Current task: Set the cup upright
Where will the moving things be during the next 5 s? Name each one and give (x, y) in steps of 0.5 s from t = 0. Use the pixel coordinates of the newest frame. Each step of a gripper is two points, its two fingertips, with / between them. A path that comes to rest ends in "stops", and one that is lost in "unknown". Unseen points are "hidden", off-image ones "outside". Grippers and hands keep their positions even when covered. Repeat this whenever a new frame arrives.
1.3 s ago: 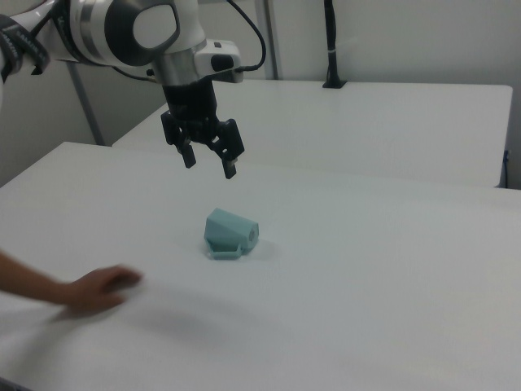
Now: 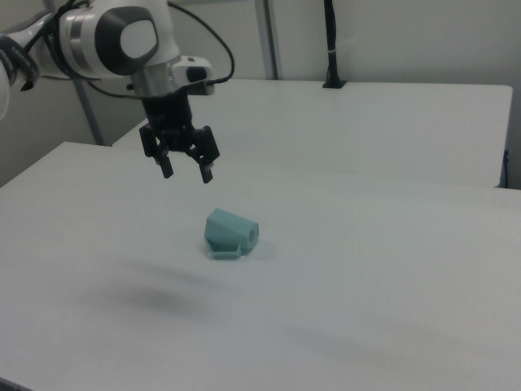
teal cup with handle: (231, 233) (231, 233) (231, 233) (231, 233) (233, 234) (234, 235) (236, 236) (236, 238) (227, 245) (219, 252) (211, 258)
black robot gripper: (168, 177)/(208, 182) (172, 184)/(197, 173) (183, 196)/(198, 174) (198, 210)/(208, 184) (209, 218)/(219, 195) (219, 226)/(231, 206) (229, 230)/(239, 215) (234, 226)/(238, 221) (230, 237)/(234, 235) (225, 248)/(230, 250) (220, 257)/(226, 263)

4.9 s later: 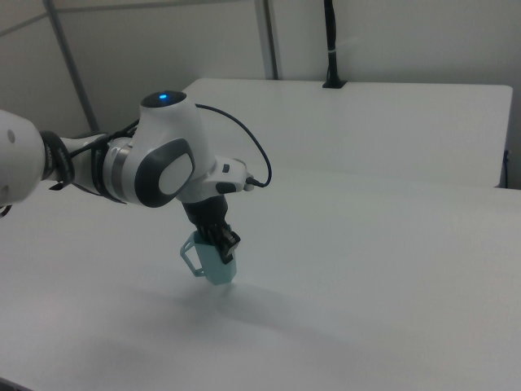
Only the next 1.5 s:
black robot gripper: (221, 257)/(226, 262) (213, 258)/(225, 267) (202, 239)/(222, 253) (189, 210)/(218, 228)

